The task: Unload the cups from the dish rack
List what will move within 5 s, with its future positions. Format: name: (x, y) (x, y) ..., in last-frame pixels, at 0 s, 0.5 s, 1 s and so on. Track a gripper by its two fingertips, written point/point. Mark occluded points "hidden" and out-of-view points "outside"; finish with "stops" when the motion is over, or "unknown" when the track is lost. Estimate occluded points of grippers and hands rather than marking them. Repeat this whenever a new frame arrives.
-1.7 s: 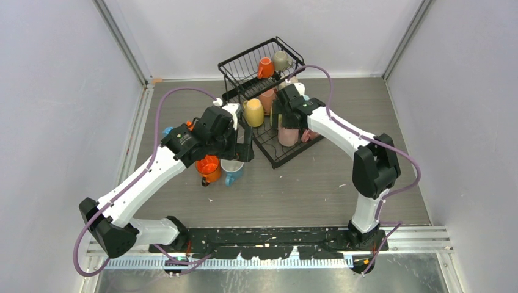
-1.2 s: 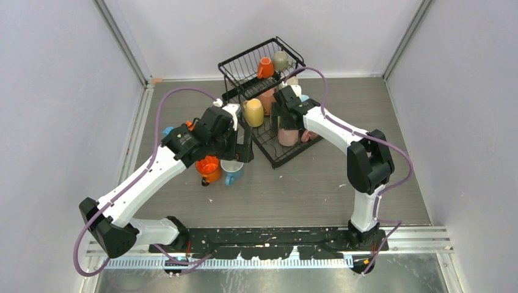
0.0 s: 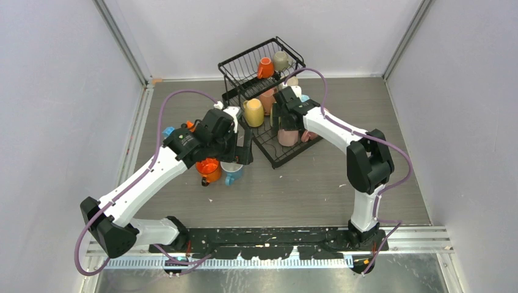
pale pink mug: (288, 132) (287, 131) (286, 130) (276, 126) (266, 122) (257, 118) (256, 117) (256, 117) (255, 119) (252, 121) (247, 130)
robot's left gripper: (227, 155)/(252, 159) (229, 155)/(253, 158) (233, 152)/(257, 154) (238, 144)/(259, 140) (244, 133)/(256, 124) (247, 122)/(251, 113) (250, 118)/(250, 112) (251, 113)/(250, 111) (251, 112)/(251, 111) (248, 117)/(248, 116) (247, 126)/(248, 125)
robot's right gripper: (279, 128)/(299, 127) (280, 130)/(301, 130) (278, 122)/(299, 125) (273, 115)/(293, 121) (259, 111)/(275, 121) (252, 105)/(262, 118) (252, 102)/(259, 117) (254, 102)/(260, 117) (253, 105)/(261, 120) (261, 111)/(275, 123) (280, 112)/(299, 123)

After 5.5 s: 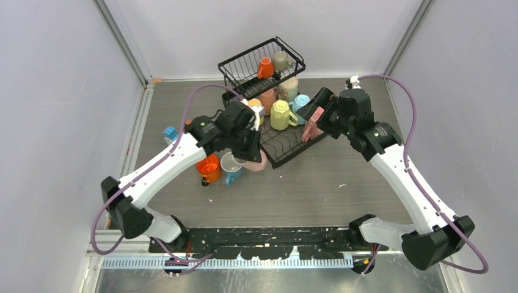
pale pink mug: (253, 159) (254, 163) (256, 166) stops
robot's left gripper: (258, 159)/(260, 160) (262, 166)/(264, 167) (264, 168)/(266, 169) (266, 171)/(267, 172) (265, 173)/(267, 173) (261, 169)/(270, 173) (256, 158)/(274, 165) (243, 148)/(268, 157) (232, 148)/(257, 156) (226, 150)/(251, 158) (221, 153)/(246, 161)
robot's right gripper: (299, 111)/(318, 124) (302, 115)/(321, 128) (303, 114)/(322, 128) (303, 115)/(321, 128) (302, 115)/(321, 128) (301, 116)/(320, 129) (300, 117)/(318, 130) (293, 116)/(313, 128) (282, 108)/(303, 113) (278, 105)/(298, 106) (271, 108)/(290, 108)

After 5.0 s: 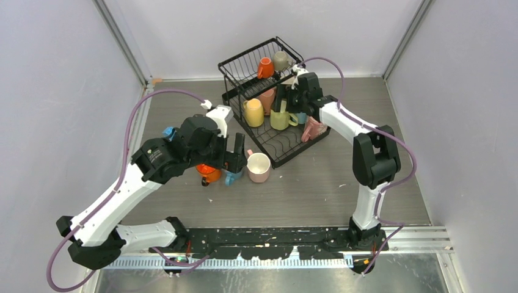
yellow-green mug: (282, 115) (276, 120) (277, 122) (279, 124) (280, 126) (282, 128) (282, 128) (281, 126) (277, 119) (273, 114) (267, 109)
robot's left gripper: (221, 153)/(246, 161) (221, 154)/(246, 162) (222, 155)/(247, 162) (223, 155)/(248, 163) (226, 156)/(251, 163) (232, 152)/(257, 159) (233, 151)/(258, 153) (237, 147)/(260, 146) (242, 137)/(263, 133) (250, 129)/(266, 124) (255, 119)/(265, 112)
robot's right gripper: (271, 108)/(291, 108) (265, 117)/(286, 116) (267, 118)/(287, 116) (265, 120)/(286, 117) (268, 119)/(287, 117) (275, 123)/(294, 124) (276, 122)/(295, 124) (275, 118)/(294, 122) (273, 107)/(291, 114) (268, 105)/(284, 115) (264, 97)/(277, 110)

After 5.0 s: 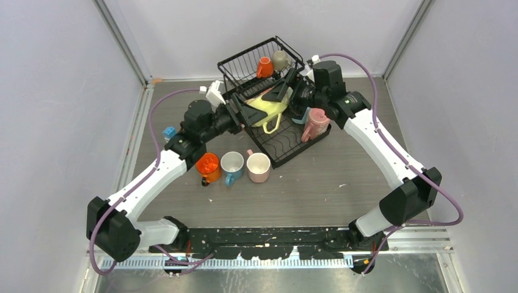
yellow-green mug: (267, 109) (261, 102) (261, 102) (261, 102) (261, 103) (261, 103) (260, 109) (251, 122) (225, 143) (186, 162) (176, 169)
robot's left gripper: (255, 119)/(265, 113) (257, 108)/(261, 104) (259, 105)/(261, 103) (260, 105)/(263, 102) (257, 102)/(258, 99) (258, 100)/(259, 99) (259, 104)/(259, 103) (252, 119)/(253, 118) (227, 140)/(229, 139) (190, 160)/(193, 159) (183, 168)/(185, 166)
robot's right gripper: (264, 98)/(277, 110) (260, 89)/(269, 104) (258, 89)/(265, 105) (258, 89)/(265, 106) (258, 90)/(264, 106) (258, 89)/(264, 107) (266, 91)/(275, 108) (277, 91)/(287, 107) (280, 99)/(294, 113) (281, 102)/(296, 115) (282, 105)/(297, 118)

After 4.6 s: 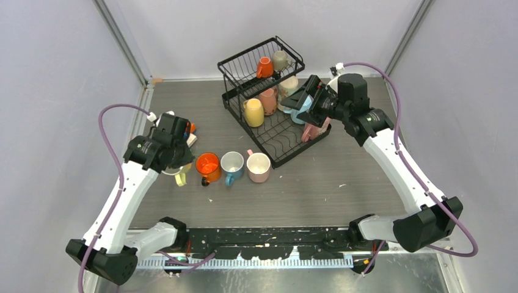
robot's left gripper: (186, 160)/(188, 160) (185, 166)/(187, 165) (188, 169)/(189, 168) (188, 169)/(190, 168) (186, 169)/(192, 164) (182, 158)/(197, 148) (193, 150)/(213, 138) (212, 153)/(233, 147) (216, 152)/(236, 148) stops
robot's right gripper: (282, 103)/(297, 115) (282, 107)/(296, 119) (281, 108)/(296, 120) (281, 108)/(296, 120) (281, 108)/(296, 120) (281, 109)/(297, 121) (290, 107)/(309, 118) (308, 110)/(330, 121) (314, 110)/(336, 120) (321, 103)/(342, 114) (318, 105)/(336, 115)

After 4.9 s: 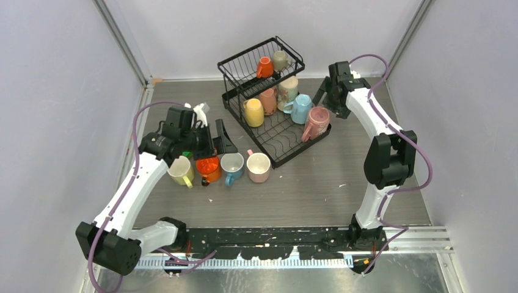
dark pink patterned mug: (316, 124) (315, 124) (307, 128) (299, 130) (299, 130) (299, 130) (300, 130) (301, 129) (302, 127) (302, 125) (301, 122)
robot's right gripper: (318, 105)/(337, 115) (317, 106)/(330, 114) (308, 108)/(322, 115) (296, 111)/(311, 118) (298, 107)/(320, 114) (284, 120)/(309, 125) (278, 133)/(298, 137) (279, 138)/(295, 142) (285, 142)/(298, 145) (288, 142)/(296, 143) (291, 141)/(296, 142)

